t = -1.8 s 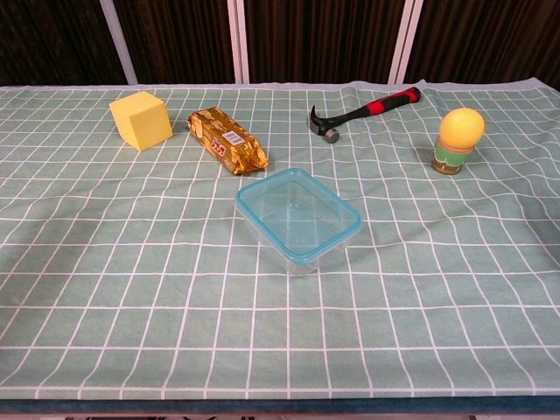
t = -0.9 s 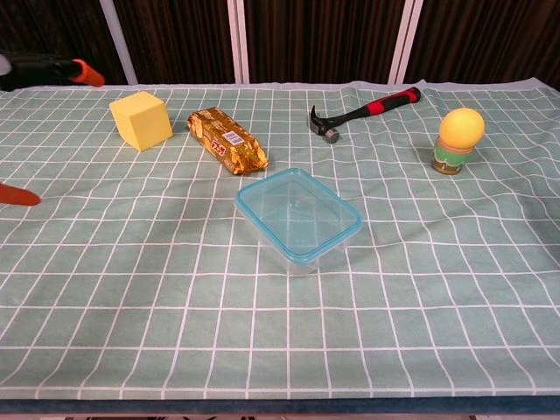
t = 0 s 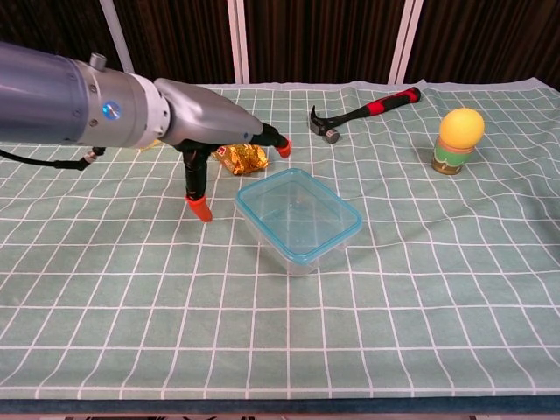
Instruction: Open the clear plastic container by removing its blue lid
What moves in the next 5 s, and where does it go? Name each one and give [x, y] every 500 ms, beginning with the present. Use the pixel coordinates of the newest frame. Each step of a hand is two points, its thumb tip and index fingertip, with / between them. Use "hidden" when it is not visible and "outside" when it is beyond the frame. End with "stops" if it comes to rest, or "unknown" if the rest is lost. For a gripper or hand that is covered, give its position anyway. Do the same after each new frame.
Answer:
clear plastic container: [297, 225] [305, 220] [315, 215] [322, 211] [326, 210] [317, 207] [287, 212] [285, 220] [291, 220] [298, 227] [311, 237]
blue plastic lid: [298, 213] [306, 209] [316, 203] [323, 199] [328, 198] [320, 194] [288, 200] [285, 209] [292, 209] [299, 215] [312, 225]
left robot hand: [208, 219]/[286, 155] [248, 231]/[319, 169] [273, 233]/[340, 171] [283, 231]/[350, 170] [291, 235]/[354, 177] [282, 231]/[342, 171] [251, 231]/[312, 165] [251, 242]/[308, 170] [260, 245]/[308, 171] [269, 252]/[312, 178] [282, 262]/[325, 187]
right robot hand: outside outside outside outside outside outside outside [458, 204]/[464, 87] [413, 235]/[424, 124] [384, 276]/[399, 166] [369, 278]/[391, 172]

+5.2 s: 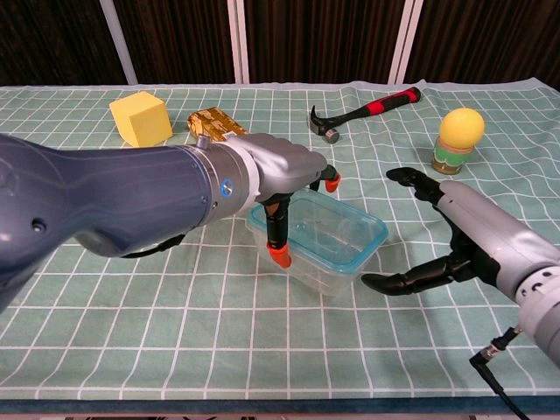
clear plastic container: [316, 241] [327, 241] [330, 243] [329, 245] [329, 245] [333, 252] [336, 252] [334, 251] [324, 255] [304, 270] [287, 281]
blue plastic lid: [318, 229] [329, 228] [333, 230] [331, 228] [332, 222] [337, 227] [355, 228] [364, 220] [367, 208] [357, 213] [360, 197]
left robot hand: [287, 266]/[331, 191] [299, 267]/[339, 190] [303, 269]/[341, 192] [301, 270]/[341, 194] [300, 273]/[344, 198] [304, 276]/[352, 199] [303, 272]/[359, 185] [295, 261]/[354, 170] [283, 246]/[339, 155] [259, 262]/[329, 168] [240, 261]/[317, 163]
right robot hand: [363, 279]/[388, 174] [368, 280]/[394, 178] [367, 276]/[396, 174] [368, 268]/[401, 169] [374, 249]/[410, 153] [382, 253]/[416, 158] [400, 234]/[417, 199] [404, 216]/[416, 200] [401, 193]/[410, 184] [391, 195]/[400, 184] [379, 163]/[386, 157]

